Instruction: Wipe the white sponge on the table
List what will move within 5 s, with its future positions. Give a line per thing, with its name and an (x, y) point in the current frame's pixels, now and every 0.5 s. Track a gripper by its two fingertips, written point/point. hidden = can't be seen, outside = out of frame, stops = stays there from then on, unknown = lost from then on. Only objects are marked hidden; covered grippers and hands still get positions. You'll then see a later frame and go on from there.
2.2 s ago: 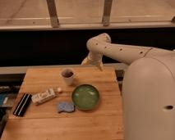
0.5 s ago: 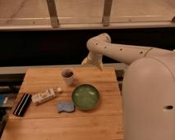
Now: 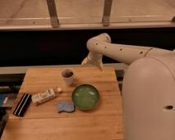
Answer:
robot's right gripper: (83, 67)/(100, 70) (82, 68)/(99, 70) (76, 76)/(94, 76) (65, 90)/(83, 85) (65, 90)/(83, 85) (53, 99)/(71, 90) (46, 107)/(64, 97) (45, 108)/(63, 98) (45, 109)/(63, 99) (46, 111)/(64, 102) (47, 113)/(65, 104)

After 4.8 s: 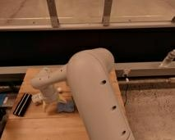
blue-grey sponge: (66, 107) (66, 107) (65, 107) (65, 107) (63, 107) (60, 108) (57, 109) (58, 110) (58, 104) (58, 97) (54, 101)
robot's right gripper: (47, 112)/(64, 103) (48, 114)/(66, 105) (49, 113)/(66, 106) (56, 111)/(62, 108) (58, 109)/(59, 109) (56, 107)/(57, 106) (50, 108)/(51, 108) (50, 111)/(51, 111) (58, 107)/(59, 107) (54, 99)/(55, 98) (46, 101)/(47, 100)

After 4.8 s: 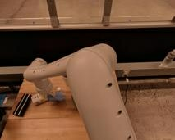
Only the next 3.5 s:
blue-grey sponge: (56, 96) (51, 108) (62, 112) (63, 106) (63, 106) (63, 110) (62, 113) (63, 107)
robot's right gripper: (48, 98)/(50, 98) (44, 109)/(45, 108) (54, 113)/(55, 113) (57, 108)/(58, 108) (52, 103)/(53, 103) (46, 111)/(47, 110) (52, 117)/(54, 117) (58, 109)/(59, 108)

